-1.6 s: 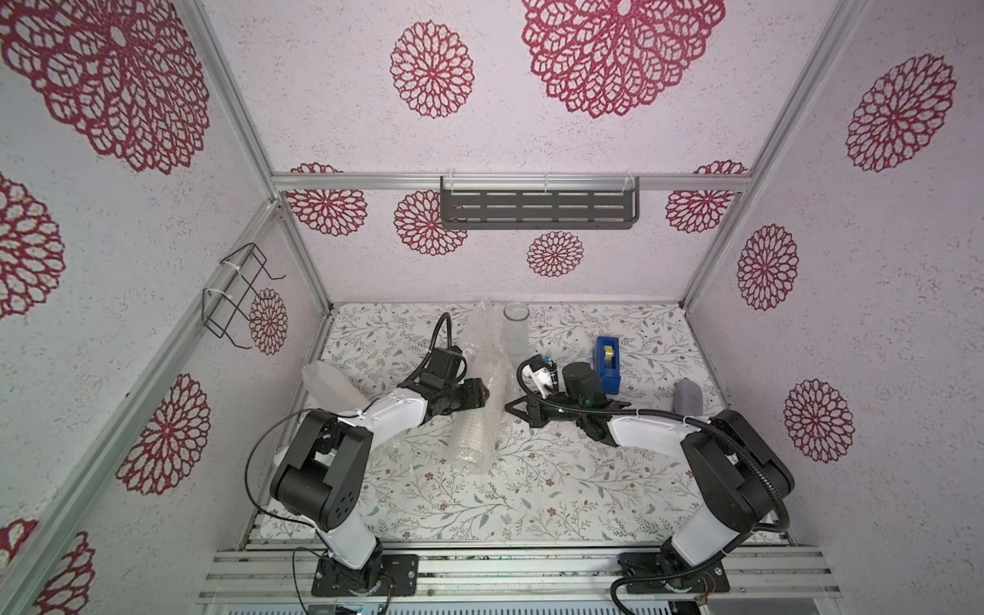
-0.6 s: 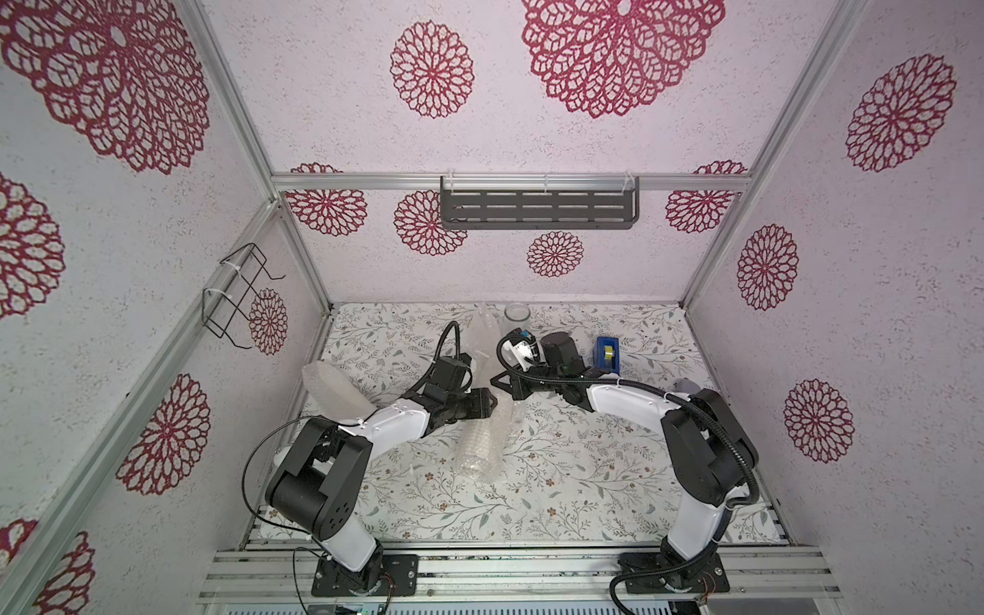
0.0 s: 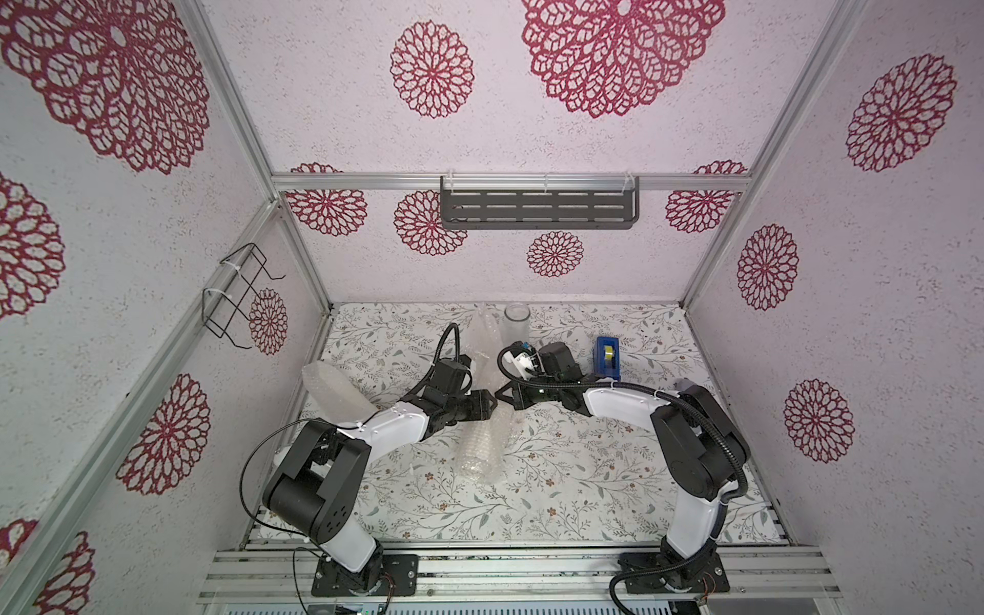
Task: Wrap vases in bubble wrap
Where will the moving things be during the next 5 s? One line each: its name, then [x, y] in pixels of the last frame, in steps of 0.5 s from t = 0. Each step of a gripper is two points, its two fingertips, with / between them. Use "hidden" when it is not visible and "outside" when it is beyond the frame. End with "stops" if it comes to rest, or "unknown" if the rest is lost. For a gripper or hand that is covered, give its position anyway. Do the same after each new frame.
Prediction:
robot's right gripper: [496, 394]/[497, 394] [502, 398]/[503, 398] [499, 397]/[505, 394] [507, 403]/[519, 398] [511, 400]/[528, 393] [500, 396]/[522, 391] [488, 388]/[513, 383] [487, 385]/[515, 379] [483, 387]/[510, 382] [492, 393]/[517, 387] [504, 399]/[525, 393]

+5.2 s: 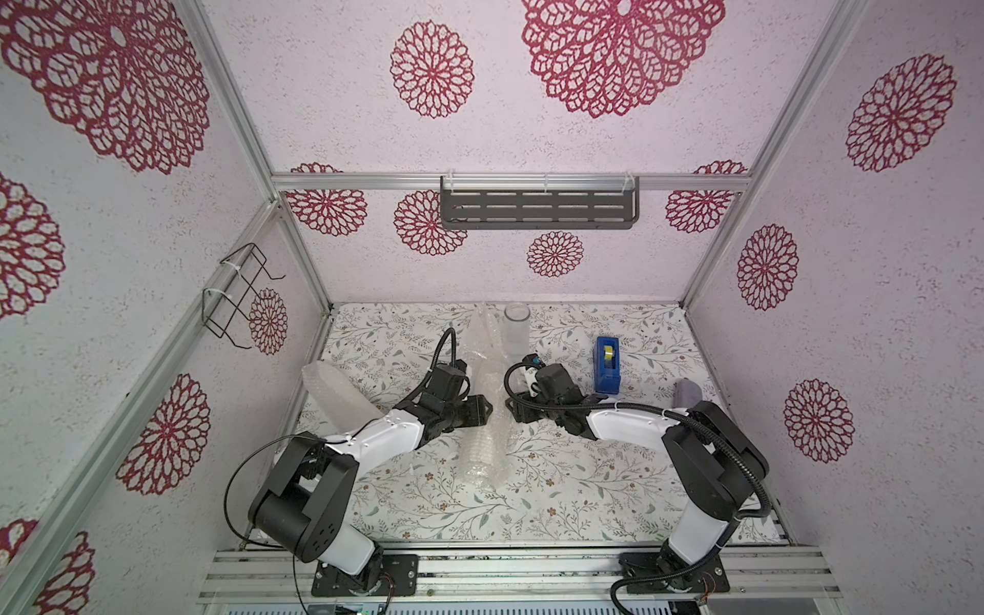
robot's left gripper: [476, 412]/[492, 410] [477, 411]/[494, 409] [477, 404]/[493, 399] [479, 398]/[489, 394] [483, 396]/[487, 394] [478, 395]/[487, 391] [477, 394]/[482, 391] [467, 398]/[480, 393] [462, 405]/[499, 402] [468, 419]/[505, 418] [472, 427]/[503, 425]
robot's right gripper: [508, 402]/[528, 397] [507, 401]/[526, 396] [506, 401]/[526, 395] [507, 401]/[526, 396] [507, 401]/[526, 396] [507, 401]/[526, 396] [506, 401]/[526, 396] [513, 403]/[536, 397] [547, 397]/[575, 392] [578, 394]/[614, 393] [593, 391]/[631, 394]

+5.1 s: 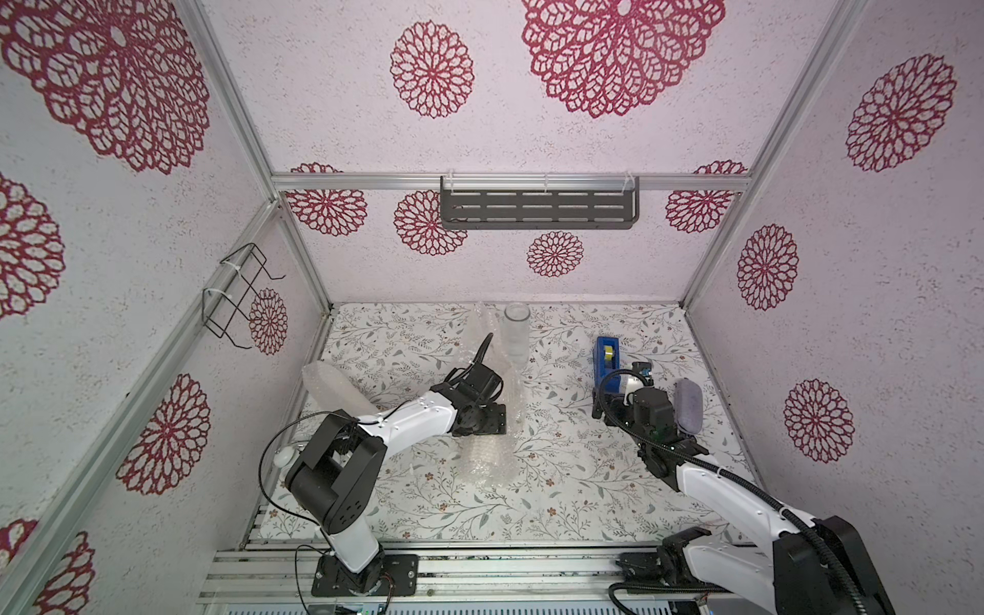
bubble-wrapped white vase: [489, 427] [484, 415] [413, 380] [378, 367] [374, 366] stops
robot's left gripper: [472, 427]/[503, 424] [466, 408]/[499, 405] [383, 367]/[412, 349] [362, 378]/[384, 358] [353, 368]/[381, 346] [423, 351]/[453, 338] [437, 387]/[455, 380] [452, 421]/[456, 419] [438, 415]/[463, 402] [439, 421]/[447, 416] [442, 460]/[455, 452]
robot's right gripper: [595, 390]/[633, 394] [601, 387]/[637, 396] [589, 391]/[622, 398] [559, 411]/[591, 411] [538, 405]/[568, 403] [523, 407]/[551, 405] [517, 405]/[538, 404] [522, 400]/[530, 399] [525, 408]/[536, 407] [527, 413]/[538, 412] [531, 405]/[542, 404]

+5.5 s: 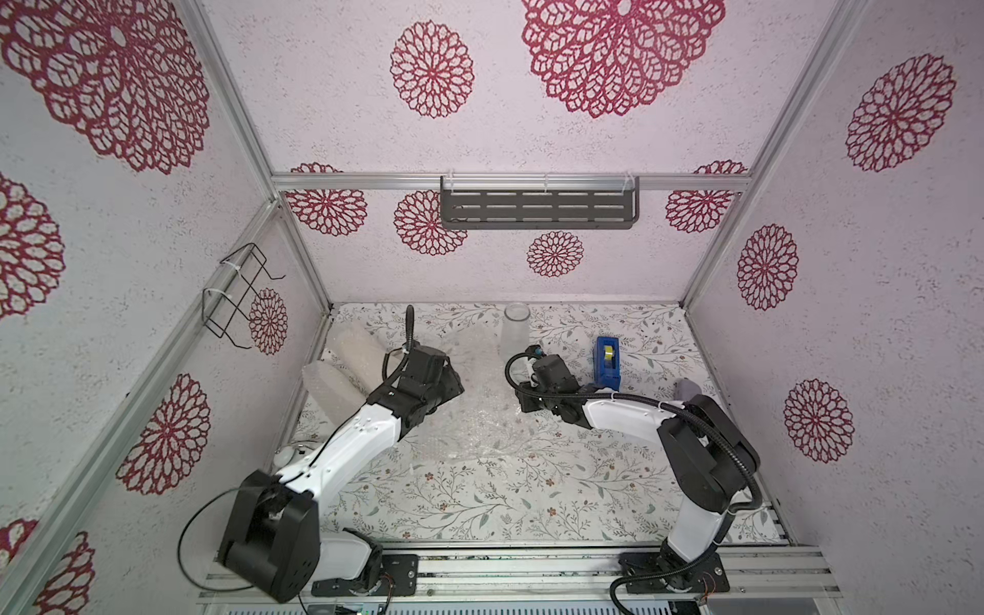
clear glass vase: [517, 335] [517, 335] [517, 335] [517, 335] [517, 335] [522, 336] [534, 338] [547, 340] [571, 350] [583, 354] [560, 396]
bubble wrap sheet: [475, 392] [474, 397] [475, 404] [476, 407] [477, 408] [482, 408] [492, 407] [502, 405] [517, 408] [524, 412] [524, 412]
robot's left gripper: [438, 388]/[458, 377] [447, 409]/[463, 398] [447, 434]/[466, 424] [437, 409]/[458, 398] [427, 428]/[450, 416] [416, 434]/[440, 421] [419, 436]/[443, 423] [439, 423]/[460, 414] [468, 417]/[488, 410] [458, 422]/[479, 413] [432, 428]/[453, 416]
robot's right gripper: [516, 392]/[527, 390] [511, 401]/[521, 400] [529, 403]/[540, 400] [527, 374]/[556, 365] [521, 353]/[551, 340] [508, 342]/[535, 327] [503, 332]/[525, 321] [523, 336]/[546, 328] [558, 349]/[586, 341] [569, 359]/[600, 350] [548, 418]/[573, 396]

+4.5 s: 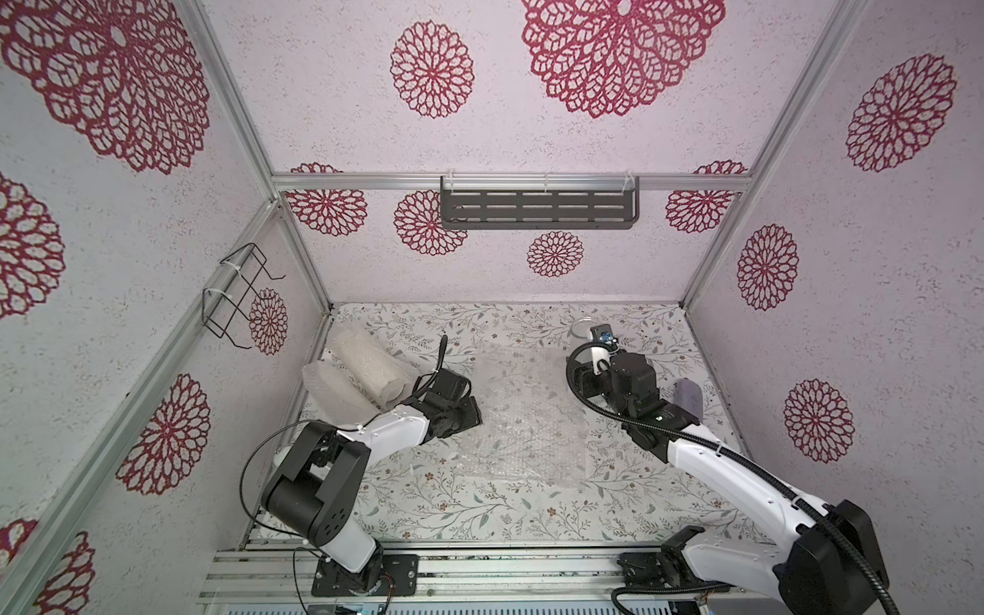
clear glass vase: [583, 354] [560, 396] [538, 427] [525, 436] stops
robot's left gripper: [458, 422]/[479, 413] [432, 428]/[453, 416] [423, 429]/[445, 416] [408, 431]/[429, 417] [406, 434]/[427, 420] [409, 435]/[429, 421] [419, 425]/[439, 413] [448, 425]/[467, 417] [455, 431]/[474, 424] [460, 422]/[479, 415] [469, 411]/[489, 406]
robot's right gripper: [569, 359]/[600, 350] [548, 418]/[573, 396] [541, 435]/[555, 406] [525, 453]/[530, 422] [520, 455]/[523, 424] [518, 457]/[522, 422] [520, 454]/[527, 417] [525, 490]/[530, 462] [529, 496]/[534, 474] [531, 485]/[533, 477] [533, 479]/[534, 477]

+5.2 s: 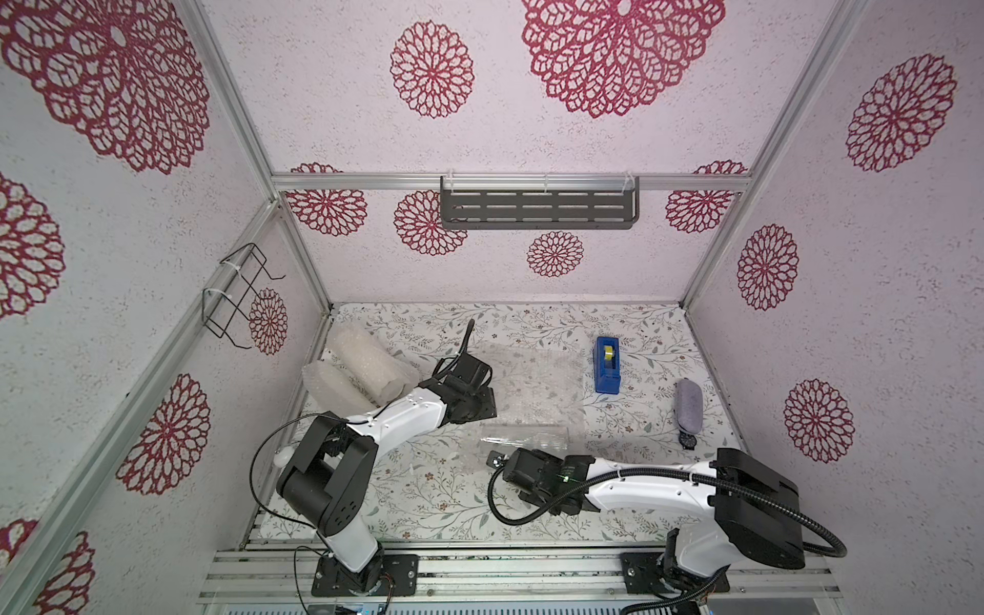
clear glass vase: [523, 437] [523, 434] [524, 427] [524, 424] [524, 421] [524, 418] stops
bubble wrap sheet: [526, 409] [524, 404] [524, 400] [524, 395] stops
robot's left gripper: [474, 411]/[495, 406] [483, 409]/[504, 406] [488, 412]/[508, 410] [491, 411]/[512, 409] [497, 408]/[518, 405] [493, 403]/[515, 400] [446, 402]/[474, 397] [464, 415]/[494, 409] [470, 408]/[498, 403] [457, 404]/[488, 397] [471, 411]/[499, 406]
robot's right gripper: [531, 471]/[531, 469] [534, 457]/[535, 456] [533, 443]/[534, 442] [535, 431]/[536, 430] [537, 424]/[538, 423] [535, 421]/[536, 419] [534, 413]/[535, 412] [531, 408]/[532, 407] stops

